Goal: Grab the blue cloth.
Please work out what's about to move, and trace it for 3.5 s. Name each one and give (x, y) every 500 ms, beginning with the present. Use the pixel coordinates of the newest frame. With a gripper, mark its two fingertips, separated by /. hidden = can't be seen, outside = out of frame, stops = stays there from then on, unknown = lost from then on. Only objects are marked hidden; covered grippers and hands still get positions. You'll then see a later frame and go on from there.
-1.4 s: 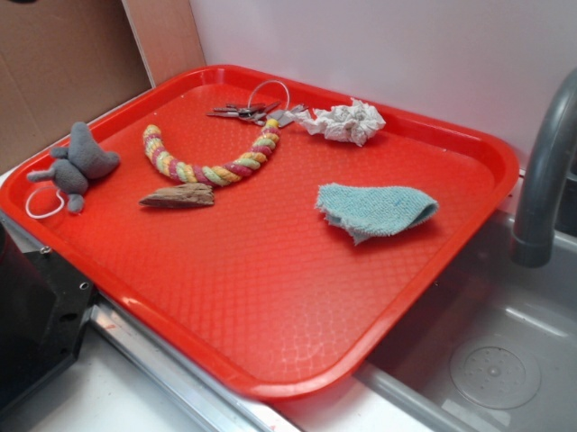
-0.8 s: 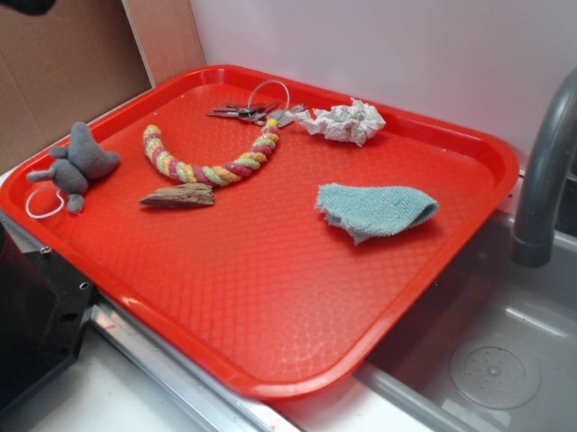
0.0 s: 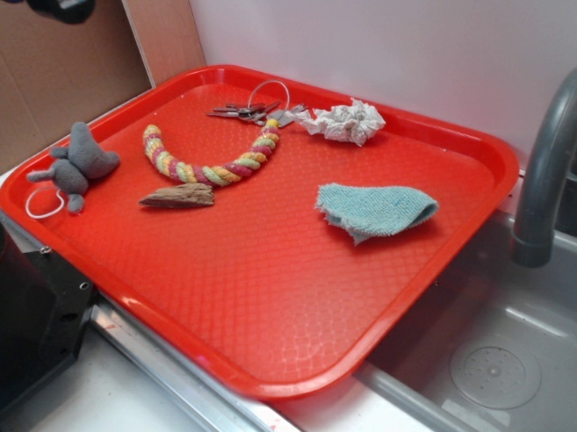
light blue cloth: (377, 212) (377, 212) (377, 212) (377, 212) (377, 212) (375, 213) (372, 216) (331, 187)
black robot gripper: (18, 0)/(71, 20) (120, 28)/(170, 58) (212, 78)/(257, 138) (301, 148)/(334, 220) (335, 182)/(366, 249) (348, 203)/(374, 253) (353, 219)/(371, 250) (303, 157)/(318, 180)

